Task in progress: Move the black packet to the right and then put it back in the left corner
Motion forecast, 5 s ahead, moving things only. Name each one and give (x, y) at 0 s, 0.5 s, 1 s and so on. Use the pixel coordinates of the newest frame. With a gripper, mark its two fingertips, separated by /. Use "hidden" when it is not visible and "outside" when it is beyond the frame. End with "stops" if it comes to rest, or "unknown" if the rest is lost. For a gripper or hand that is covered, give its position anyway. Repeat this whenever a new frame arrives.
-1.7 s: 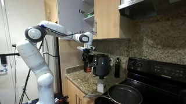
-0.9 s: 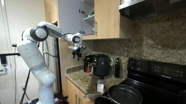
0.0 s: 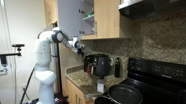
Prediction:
black and red whey packet: (90, 64) (90, 64) (90, 64) (90, 64) (90, 64) (89, 65) (87, 65) (84, 61) (84, 57) (91, 57) (100, 61)
gripper: (83, 57)/(79, 55) (85, 56)/(82, 54) (88, 56)/(85, 54) (89, 55)/(87, 54) (90, 56)/(90, 56) (90, 55)/(90, 55) (87, 53)/(87, 53) (84, 48)/(83, 48) (84, 42)/(84, 42) (89, 40)/(89, 40) (100, 46)/(99, 45)

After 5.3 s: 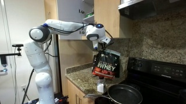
black and red whey packet: (106, 64) (107, 70) (108, 71) stops
gripper: (104, 50)/(104, 50) (104, 57)/(104, 56) (101, 60)/(101, 59) (101, 59)/(99, 57) (95, 53)/(93, 50) (96, 54)/(94, 51) (98, 54)/(98, 51) (100, 58)/(100, 55) (100, 60)/(101, 57) (101, 62)/(100, 59) (103, 62)/(103, 60)

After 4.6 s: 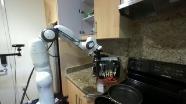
black and red whey packet: (108, 71) (108, 71) (108, 71) (103, 70) (96, 68) (88, 65) (76, 65) (76, 67) (79, 66) (81, 65) (82, 64)
gripper: (101, 62)/(101, 59) (103, 62)/(103, 60) (104, 61)/(104, 61) (101, 60)/(101, 60) (95, 56)/(95, 56) (87, 54)/(87, 54) (77, 52)/(77, 52) (74, 55)/(74, 55) (73, 51)/(73, 51) (78, 57)/(78, 57) (81, 54)/(81, 54)

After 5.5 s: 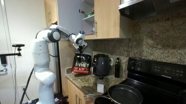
black and red whey packet: (82, 64) (84, 64) (86, 63) (87, 65) (88, 64) stops
gripper: (80, 54)/(80, 54) (82, 55)/(82, 55) (84, 54)/(84, 54) (86, 58)/(86, 58) (88, 57)/(88, 57) (88, 56)/(88, 56) (87, 56)/(87, 56) (87, 56)/(87, 56) (89, 56)/(87, 55) (92, 58)/(89, 56) (90, 60)/(86, 57)

